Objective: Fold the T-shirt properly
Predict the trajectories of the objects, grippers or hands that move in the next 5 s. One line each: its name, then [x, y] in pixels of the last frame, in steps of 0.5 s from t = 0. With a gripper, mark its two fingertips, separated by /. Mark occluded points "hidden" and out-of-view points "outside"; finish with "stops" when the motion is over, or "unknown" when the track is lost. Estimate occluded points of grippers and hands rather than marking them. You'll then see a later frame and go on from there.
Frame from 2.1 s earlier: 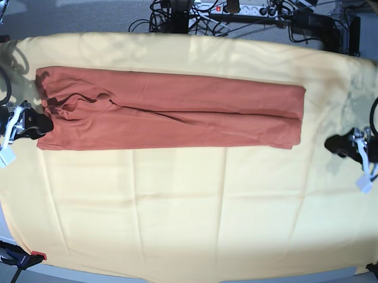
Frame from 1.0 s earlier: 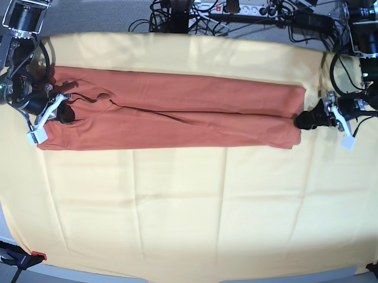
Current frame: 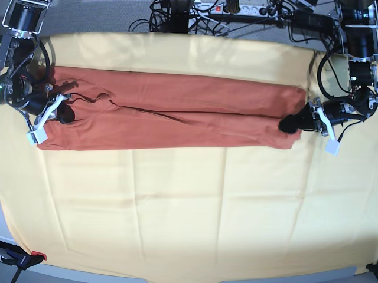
rust-red T-shirt: [167, 111] [165, 112] [163, 112] [152, 112] [136, 111] [131, 110] stops
robot's left gripper: [272, 117]/[271, 117] [276, 124]/[275, 124] [264, 135]/[264, 134] [237, 130]/[236, 129] [192, 132]/[191, 131] [182, 138]/[175, 129] [190, 146]/[190, 146] [200, 130]/[200, 130] [187, 114]/[187, 114] stops
robot's right gripper: [76, 120]/[75, 120] [76, 120]/[75, 120] [76, 120]/[75, 120] [78, 120]/[77, 120] [79, 120]/[78, 120] [79, 120]/[78, 120] [79, 120]/[78, 120] [84, 138]/[73, 142] [36, 123]/[23, 122] [45, 109]/[36, 106] [74, 107]/[66, 107]

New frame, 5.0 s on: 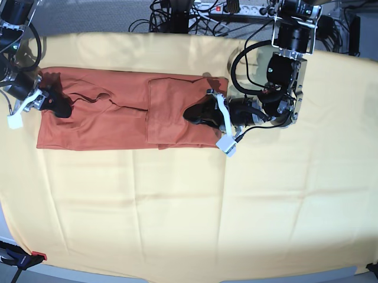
rust-red T-shirt: [130, 110] [126, 110] [122, 110] [121, 110] [137, 110] [153, 110] stops
robot's left gripper: [187, 115]/[187, 115] [193, 143]/[193, 143] [237, 141]/[237, 141] [240, 122]/[240, 122] [241, 123]/[241, 123] [241, 123]/[241, 123] [241, 123]/[241, 123] [241, 123]/[241, 123] [241, 123]/[241, 123] [241, 125]/[241, 124] [241, 128]/[241, 127]
robot's right gripper: [74, 107]/[66, 107] [68, 117]/[66, 117] [42, 126]/[40, 126] [83, 121]/[81, 123] [130, 125]/[129, 127] [173, 118]/[171, 120] [204, 102]/[190, 122] [196, 102]/[183, 124] [196, 100]/[182, 123] [198, 107]/[183, 132] [125, 158]/[101, 173]

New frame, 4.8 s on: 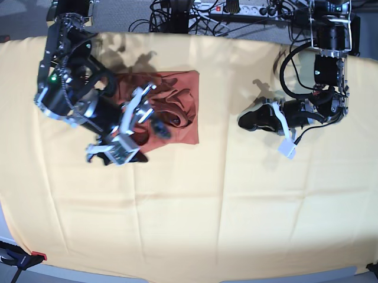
rust-red T-shirt: [152, 110] [152, 110] [152, 110] [152, 110] [152, 110] [152, 110] [152, 110] [152, 110] [152, 110] [155, 109] [162, 110]
robot's left gripper: [241, 125]/[241, 125] [241, 159]/[241, 159] [189, 171]/[189, 171] [159, 154]/[159, 154] [158, 151]/[157, 131] [154, 144]/[154, 124] [159, 142]/[159, 122] [160, 133]/[161, 120] [163, 137]/[163, 137] [192, 166]/[192, 165] [213, 140]/[213, 139]
robot's right gripper: [168, 140]/[147, 162] [90, 141]/[67, 151] [72, 120]/[63, 123] [70, 120]/[66, 122] [75, 118]/[60, 124] stops

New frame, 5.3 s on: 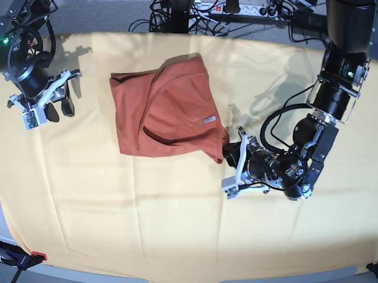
robot's left gripper: [229, 160]/[224, 151] [201, 163]/[198, 146] [181, 120]/[182, 99] [189, 85]/[189, 68] [202, 82]/[200, 66] [200, 82]/[200, 80] [214, 84]/[214, 83] [224, 97]/[222, 76] [212, 100]/[212, 99] [201, 63]/[201, 63] [195, 55]/[195, 55]
robot's right gripper: [76, 119]/[62, 125] [79, 119]/[64, 125] [79, 120]/[64, 126] [79, 120]/[64, 126] [79, 120]/[64, 126] [79, 120]/[64, 126] [79, 120]/[64, 126] [79, 120]/[65, 126] [79, 138]/[78, 138] [118, 151]/[118, 152] [135, 162]/[134, 162]

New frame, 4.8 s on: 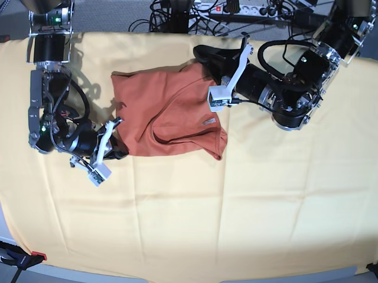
rust-red T-shirt: [167, 110] [168, 110] [168, 113] [168, 119] [170, 125] [172, 121] [178, 115] [183, 109] [183, 108] [183, 108] [179, 107]
robot's left gripper: [198, 51]/[198, 51] [198, 49]/[198, 49] [198, 70]/[198, 70] [197, 86]/[197, 85] [231, 132]/[231, 132] [229, 133]/[229, 133] [230, 140]/[230, 140] [230, 134]/[230, 134] [231, 132]/[231, 132] [244, 131]/[244, 131] [220, 113]/[220, 113]
robot's right gripper: [130, 158]/[129, 158] [138, 156]/[137, 157] [141, 149]/[140, 150] [128, 138]/[127, 139] [137, 123]/[137, 123] [126, 149]/[125, 149] [140, 107]/[139, 108] [154, 86]/[153, 86] [138, 75]/[137, 75] [111, 116]/[111, 116] [75, 146]/[74, 146]

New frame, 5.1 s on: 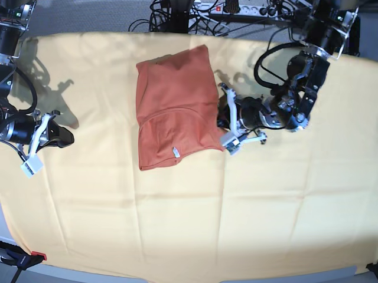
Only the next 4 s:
rust-red T-shirt: [178, 107] [171, 113] stops
robot's left gripper: [212, 115]/[211, 115] [214, 144]/[214, 144] [232, 134]/[232, 133] [263, 116]/[263, 116] [285, 56]/[285, 56] outside outside [237, 8]/[237, 8] [237, 4]/[237, 4]
robot's right gripper: [75, 145]/[74, 146] [75, 143]/[74, 144] [60, 152]/[59, 153] [38, 108]/[38, 108] [44, 49]/[43, 49] outside outside outside [126, 6]/[126, 6]

